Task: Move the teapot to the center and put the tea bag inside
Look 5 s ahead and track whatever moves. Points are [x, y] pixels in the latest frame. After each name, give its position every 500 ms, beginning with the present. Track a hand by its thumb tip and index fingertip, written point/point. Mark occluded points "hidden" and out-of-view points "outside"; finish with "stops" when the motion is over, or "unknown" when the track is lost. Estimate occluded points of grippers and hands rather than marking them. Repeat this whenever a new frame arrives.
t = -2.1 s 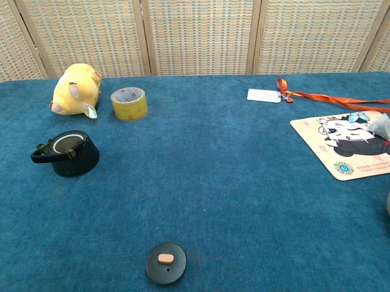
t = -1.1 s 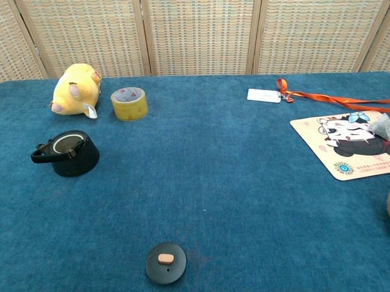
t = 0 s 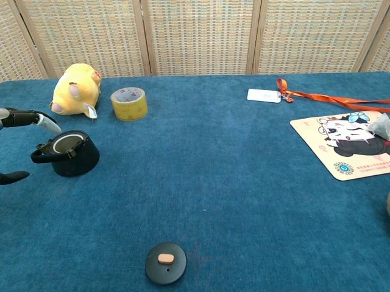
black teapot: [70, 154] [70, 154] [70, 154] [70, 155] [70, 156] [70, 156] [69, 158] [77, 155] [99, 140] [130, 128] [181, 137]
left robot hand: [28, 174]/[60, 133] [29, 175]/[53, 145] [41, 171]/[58, 153] [49, 164]/[58, 162] [53, 168]/[61, 166] [58, 172]/[62, 167] [59, 163]/[58, 160] [64, 139]/[63, 136] [83, 115]/[82, 111] [117, 93]/[115, 90] [171, 92]/[173, 89]

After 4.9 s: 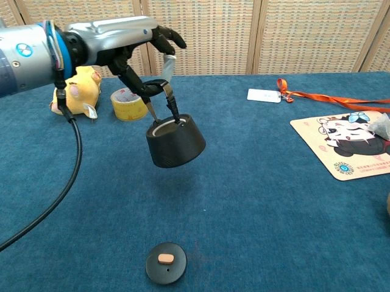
black teapot: [174, 135] [210, 144] [224, 160] [238, 182] [235, 185] [240, 184] [235, 192] stops
left robot hand: [161, 89]/[163, 86] [208, 100]/[210, 97] [230, 121]/[231, 118] [241, 141]/[248, 135] [244, 147]/[263, 133] [246, 145]/[288, 106] [242, 159]/[288, 116] [218, 144]/[263, 96] [159, 114]/[199, 60] [68, 94]/[96, 31] outside

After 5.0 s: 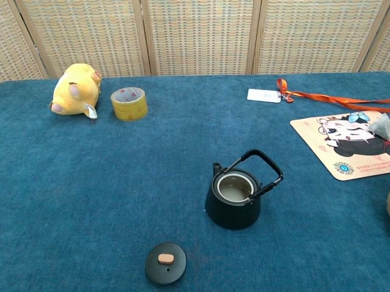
right robot hand: outside [389, 97]/[367, 51] [352, 113]/[330, 76] [336, 125]/[324, 105] [332, 137]/[326, 123] [329, 144]/[327, 132] [332, 146]/[332, 137] [333, 148]/[333, 140] [333, 148]/[334, 141] [334, 146]/[335, 141] [335, 144]/[337, 141]

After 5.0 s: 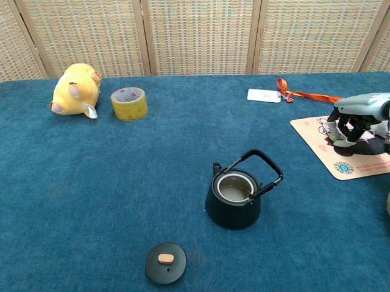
pyramid tea bag: [380, 127] [380, 127] [380, 127] [361, 129] [339, 134] [300, 148] [281, 147] [273, 146] [267, 154] [260, 160] [248, 167]
right robot hand: [335, 144]/[337, 141] [341, 143]/[342, 140] [338, 137]/[340, 134] [321, 119]/[324, 115] [315, 100]/[319, 96] [312, 83]/[316, 78] [303, 67]/[309, 59] [295, 56]/[301, 48] [282, 60]/[290, 52] [268, 71]/[275, 64] [254, 77]/[260, 69]

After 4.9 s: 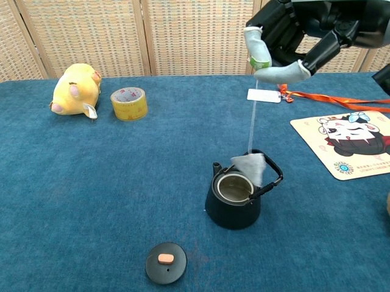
pyramid tea bag: [251, 165] [237, 175] [241, 185] [241, 182] [242, 184] [242, 185] [243, 187] stops
right robot hand: [255, 75]/[262, 67] [248, 85]/[254, 77] [246, 100]/[252, 93] [245, 111]/[250, 104] [262, 141]/[266, 134] [283, 170]/[288, 163] [301, 191]/[292, 179] [306, 194]/[281, 175] [287, 168]/[262, 162] [270, 156]/[241, 165] [269, 178]/[239, 182]

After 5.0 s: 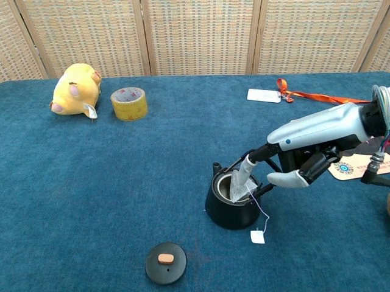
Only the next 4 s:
right robot hand: [269, 178]/[239, 182] [264, 186]/[235, 190] [259, 190]/[233, 192] [261, 196]/[236, 196] [261, 181]/[234, 181] [269, 139]/[240, 142] [303, 78]/[273, 81] [356, 51]/[334, 47] [389, 49]/[375, 42]

